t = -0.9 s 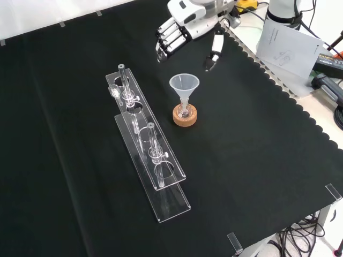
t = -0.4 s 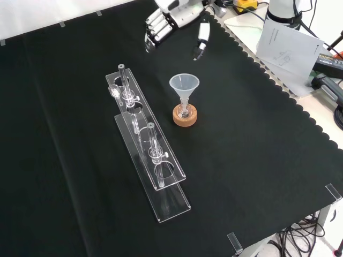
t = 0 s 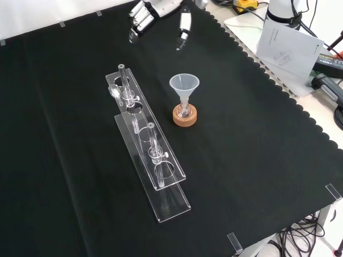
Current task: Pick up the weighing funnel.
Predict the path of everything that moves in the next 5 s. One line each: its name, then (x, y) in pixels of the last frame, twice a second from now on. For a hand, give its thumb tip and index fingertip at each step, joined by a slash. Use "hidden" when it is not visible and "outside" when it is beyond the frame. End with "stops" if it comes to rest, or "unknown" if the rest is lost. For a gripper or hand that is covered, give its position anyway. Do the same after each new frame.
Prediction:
white five-fingered robot hand: (178, 50)/(132, 42) (162, 48)/(119, 43) (150, 51)/(109, 47) (142, 63)/(104, 62) (136, 72)/(100, 74) (135, 80)/(99, 82) (134, 84)/(99, 87) (133, 86)/(98, 90) (131, 88)/(98, 93) (130, 89)/(98, 95) (127, 90)/(102, 95)

